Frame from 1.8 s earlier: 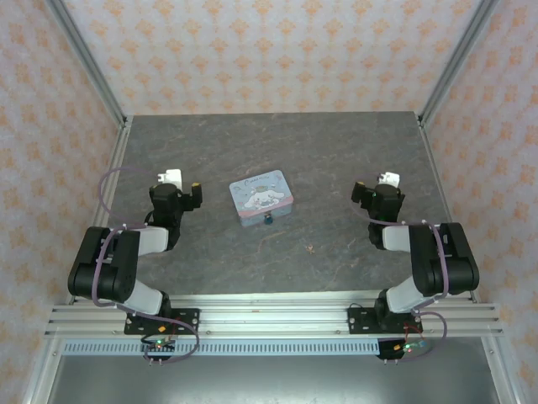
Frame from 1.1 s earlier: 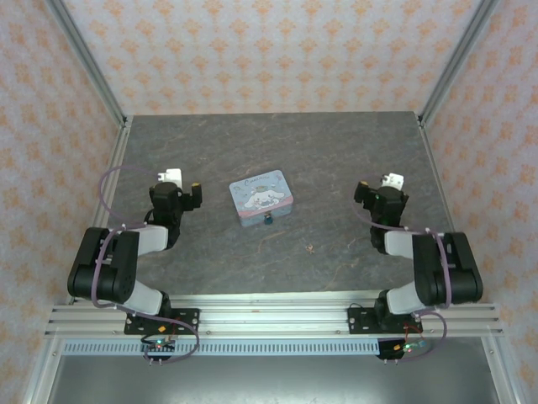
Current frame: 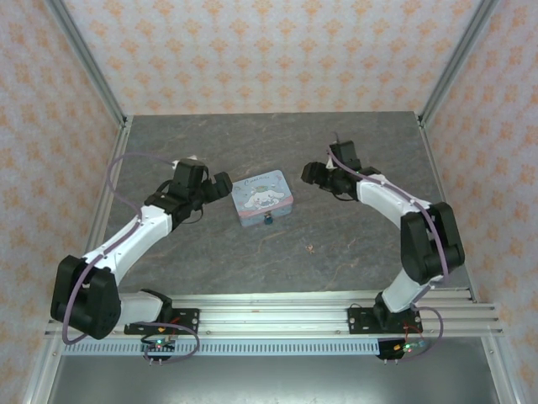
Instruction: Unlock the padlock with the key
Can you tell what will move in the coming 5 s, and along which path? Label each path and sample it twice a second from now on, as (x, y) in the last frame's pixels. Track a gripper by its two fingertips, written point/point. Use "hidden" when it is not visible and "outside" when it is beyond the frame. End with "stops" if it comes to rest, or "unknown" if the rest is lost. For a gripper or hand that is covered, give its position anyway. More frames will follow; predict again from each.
robot's left gripper: (197, 192)/(224, 181) (214, 202)/(238, 188) (228, 198)/(250, 183) (236, 181)/(257, 166) (217, 170)/(237, 154) (217, 205)/(241, 192) (217, 209)/(241, 196) stops
robot's right gripper: (306, 175)/(323, 181) (288, 191)/(302, 196) (283, 192)/(294, 196) (280, 187)/(291, 192) (292, 178)/(310, 184) (315, 233)/(329, 235) (308, 243)/(320, 244) (309, 245)/(315, 245) (307, 241)/(308, 241) (283, 232)/(296, 232) (290, 236)/(300, 235)

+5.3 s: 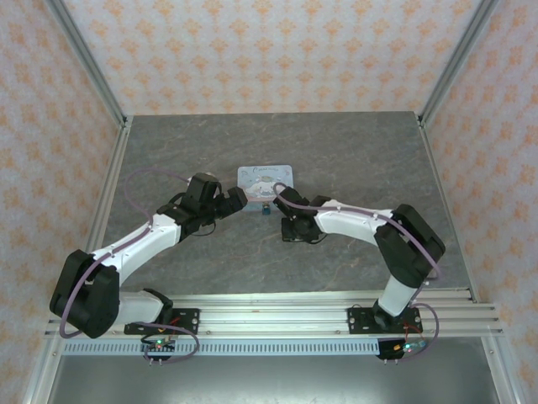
small metal keys on a ring: (291, 240) (286, 237) (286, 237) (286, 239) (288, 240) (291, 242) hidden hidden hidden (263, 179) (262, 179)
robot's left gripper: (217, 210)/(242, 198) (217, 210)/(242, 198) (217, 210)/(242, 198) (217, 210)/(242, 198) (217, 210)/(242, 198) (217, 210)/(242, 198) (218, 211)/(242, 198) (233, 207)/(248, 185) (253, 191)/(253, 169) (261, 177)/(257, 161) (264, 176)/(260, 163)
robot's right gripper: (289, 235)/(299, 235) (283, 230)/(293, 230) (285, 231)/(293, 231) (285, 233)/(294, 233) (288, 234)/(292, 233) (293, 234)/(293, 234) (292, 228)/(292, 228) (281, 204)/(282, 204) (273, 175)/(273, 176) (265, 163)/(265, 163) (262, 164)/(262, 164)

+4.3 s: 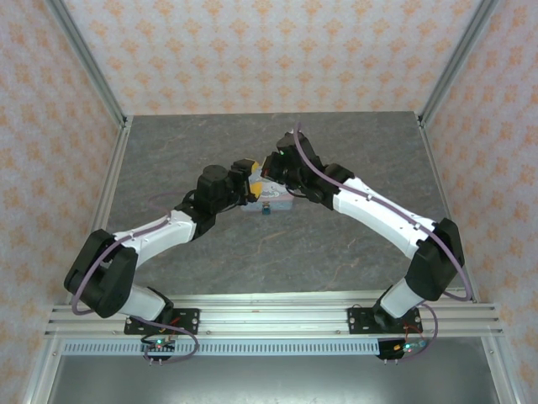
robot's left gripper: (259, 183)/(257, 165) (264, 177)/(260, 161) (262, 175)/(260, 164) (261, 175)/(259, 167) (260, 175)/(259, 170) (259, 176)/(259, 175) (263, 187)/(260, 166) (267, 180)/(264, 165) (267, 175)/(265, 168) (265, 174)/(265, 172) (262, 175)/(262, 175)
robot's right gripper: (267, 165)/(267, 165) (263, 163)/(263, 163) (263, 167)/(264, 167) (266, 167)/(266, 167) (266, 167)/(267, 167) (269, 169)/(269, 169) (269, 168)/(269, 168) (267, 168)/(267, 168) (267, 169)/(267, 169) (268, 170)/(268, 170) (272, 172)/(280, 176)

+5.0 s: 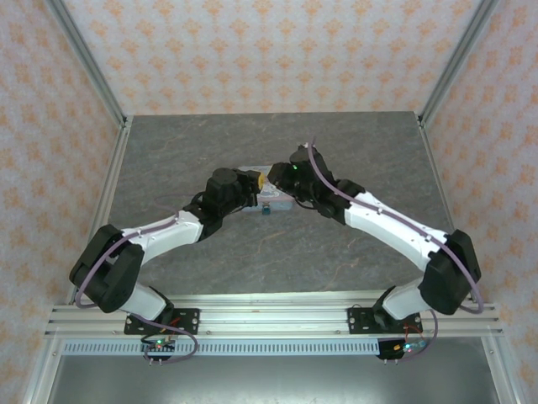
small metal keys on a ring: (266, 184) (266, 175) (266, 165) (267, 161) (269, 158) (269, 157) (270, 158) (273, 167) (275, 176) stops
robot's left gripper: (262, 175)/(262, 175) (252, 164)/(252, 164) (260, 154)/(260, 154) (264, 148)/(264, 148) (267, 146)/(267, 146) (267, 144)/(267, 144) (265, 149)/(268, 143) (251, 152)/(261, 139) (267, 169)/(274, 162) (273, 171)/(278, 166) (274, 171)/(275, 170)
robot's right gripper: (272, 172)/(281, 177) (294, 173)/(303, 182) (279, 153)/(282, 161) (273, 151)/(274, 158) (271, 153)/(271, 158) (270, 154)/(270, 155) (272, 155)/(272, 155) (282, 168)/(282, 168) (279, 176)/(279, 176) stops

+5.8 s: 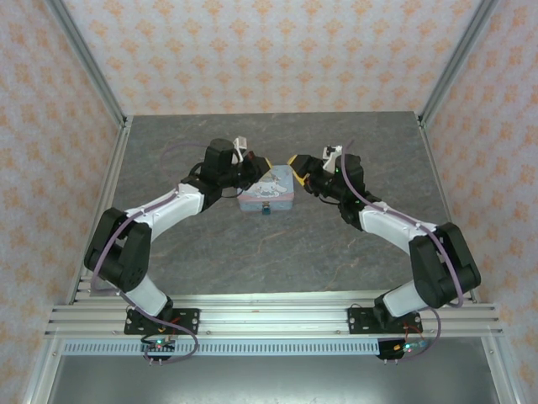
small metal keys on a ring: (274, 175) (271, 163) (272, 160) (272, 159) (272, 160) (272, 160) stops
robot's left gripper: (271, 166)/(271, 166) (267, 155)/(267, 155) (269, 152)/(269, 152) (268, 150)/(268, 149) (269, 150)/(269, 150) (268, 150)/(268, 150) (268, 150)/(268, 150) (267, 150)/(267, 150) (266, 153)/(268, 150) (267, 154)/(267, 154) (269, 157)/(269, 157)
robot's right gripper: (289, 162)/(294, 170) (283, 153)/(286, 162) (275, 149)/(277, 157) (275, 152)/(276, 158) (273, 154)/(274, 158) (273, 156)/(274, 160) (273, 156)/(274, 161) (273, 157)/(273, 157) (273, 158)/(273, 159) (273, 159)/(273, 159) (274, 156)/(276, 164)

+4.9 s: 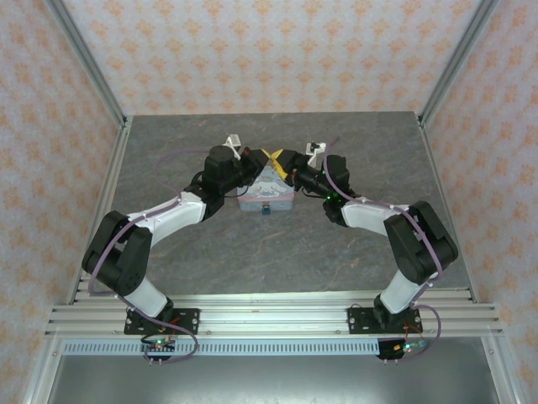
small metal keys on a ring: (272, 164) (272, 166) (268, 163) (268, 162) (268, 163) (268, 163) (268, 165) (271, 171) (279, 178) (283, 191) (282, 202)
robot's left gripper: (269, 155)/(269, 155) (266, 156)/(266, 156) (264, 154)/(264, 154) (265, 153)/(265, 153) (264, 154)/(264, 154) (263, 153)/(263, 153) (263, 154)/(263, 154) (260, 160)/(264, 148) (248, 174)/(262, 155) (238, 220)/(260, 210) (254, 204)/(265, 195)
robot's right gripper: (273, 156)/(274, 163) (276, 155)/(277, 163) (271, 159)/(273, 165) (270, 158)/(270, 162) (269, 159)/(269, 161) (269, 160)/(269, 161) (270, 161)/(270, 161) (273, 167)/(273, 167) (285, 174)/(285, 174) (289, 190)/(289, 191) (285, 200)/(285, 200)

